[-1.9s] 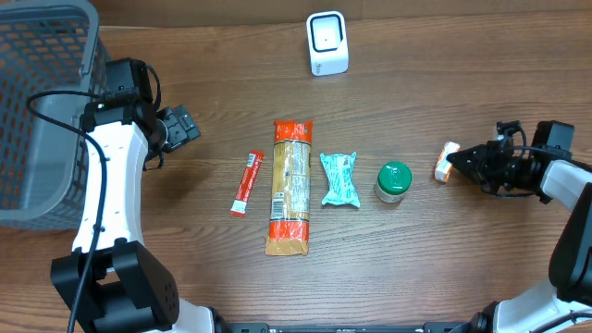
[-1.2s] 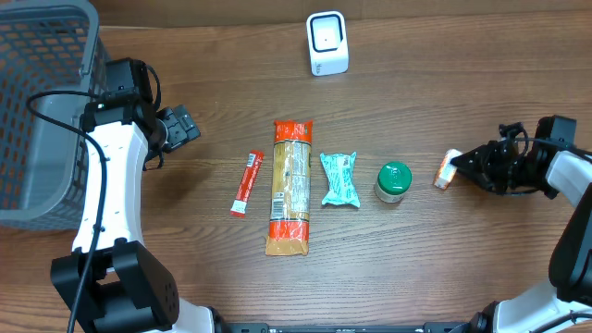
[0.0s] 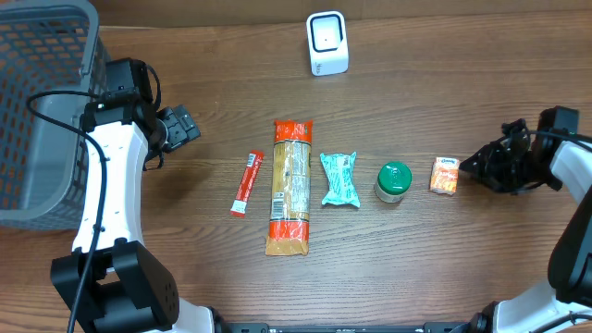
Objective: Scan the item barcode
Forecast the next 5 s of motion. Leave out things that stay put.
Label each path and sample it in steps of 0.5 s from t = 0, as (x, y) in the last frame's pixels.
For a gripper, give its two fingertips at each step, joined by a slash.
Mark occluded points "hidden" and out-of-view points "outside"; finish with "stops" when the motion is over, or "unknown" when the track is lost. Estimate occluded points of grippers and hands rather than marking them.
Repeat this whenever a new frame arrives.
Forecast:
robot's left gripper: (149, 157)/(189, 133) (149, 157)/(189, 133) (149, 157)/(189, 133) (177, 151)/(207, 130) (187, 141)/(210, 132) (208, 191)/(234, 191) (235, 173)/(260, 183) (210, 177)/(251, 186) (181, 181)/(226, 185) (207, 179)/(243, 193) (205, 194)/(242, 205)
robot's right gripper: (462, 166)/(471, 174) (451, 174)/(457, 178) (451, 179)/(451, 179) stops

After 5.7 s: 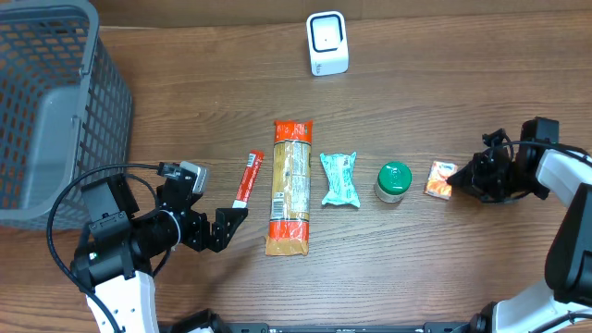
small orange tissue pack: (441, 179) (426, 154) (412, 129) (393, 124) (378, 129) (344, 145) (299, 162) (265, 176) (264, 176) (267, 172) (296, 150)
robot's left gripper: (205, 194)/(242, 210) (195, 198)/(235, 213) (190, 200)/(232, 214) (189, 200)/(231, 214) (189, 200)/(231, 214) (186, 202)/(228, 215) stops
robot's right gripper: (451, 181)/(451, 181) (464, 163)/(464, 163) (424, 132)/(424, 132) (397, 127)/(397, 127) (395, 128)/(395, 128) (358, 151)/(358, 151) (302, 160)/(302, 160) (275, 175)/(275, 174) (274, 176)/(274, 176) (275, 174)/(275, 174) (303, 144)/(303, 144)

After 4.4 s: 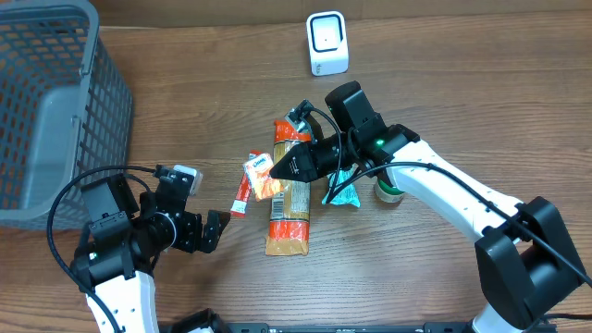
small orange tissue pack: (263, 177) (289, 154) (321, 134) (348, 113) (371, 83) (380, 31) hidden hidden (324, 15) hidden hidden
robot's right gripper: (274, 175)/(274, 175) (301, 147)/(301, 147) (331, 134)/(331, 134) (340, 136)/(340, 136) (394, 67)/(394, 67) (372, 30)/(372, 30) (329, 23)/(329, 23) (336, 33)/(337, 33) (330, 21)/(330, 21) (339, 31)/(339, 31) (357, 44)/(357, 44)

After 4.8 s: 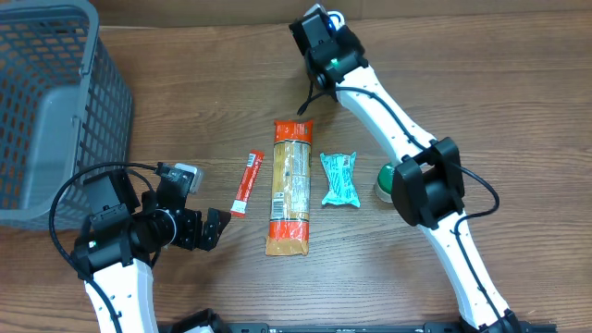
small orange tissue pack: hidden (404, 81) (474, 140) (481, 164) (481, 164) (481, 164) (481, 164) hidden hidden hidden hidden
robot's right gripper: (347, 42)/(347, 42) (412, 67)/(412, 67) (477, 130)/(478, 130) (473, 144)/(496, 144) (446, 116)/(474, 119) (398, 138)/(430, 140) (382, 158)/(426, 161) (380, 163)/(419, 166) (377, 175)/(414, 178) (380, 176)/(411, 180) (381, 178)/(411, 184)

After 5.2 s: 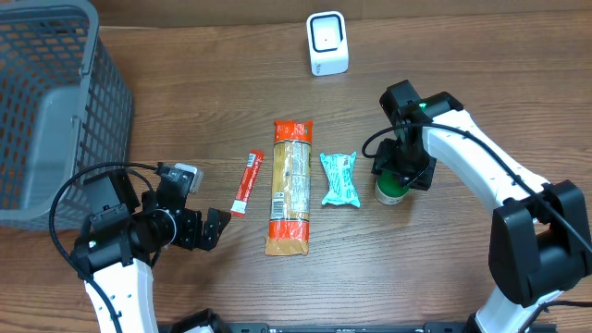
robot's right gripper: (381, 176)/(409, 185) (377, 175)/(410, 186) (378, 183)/(410, 189) (379, 179)/(406, 192) (370, 179)/(409, 195) (371, 185)/(411, 194) (366, 183)/(406, 184) (371, 188)/(404, 187) stops

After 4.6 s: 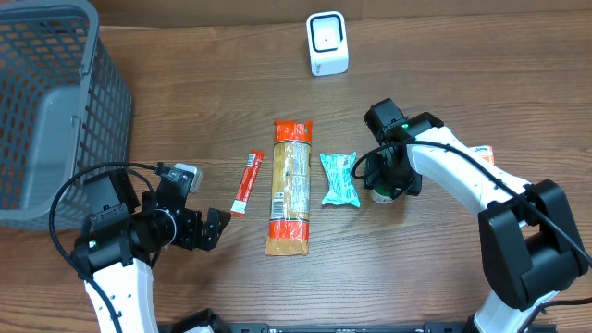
white jar with green lid: (387, 183) (387, 183) (387, 183) (386, 183) (386, 184) (386, 184) (386, 178) (373, 162) (355, 146) (364, 137) (373, 132)
robot's right gripper: (372, 186)/(400, 190) (374, 187)/(402, 187) (369, 187)/(402, 189) (366, 185)/(404, 189) (368, 186)/(403, 189) (372, 190)/(399, 192) (371, 192)/(398, 195) (350, 159)/(376, 167) (341, 132)/(359, 154) (345, 130)/(359, 158) (352, 122)/(365, 149)

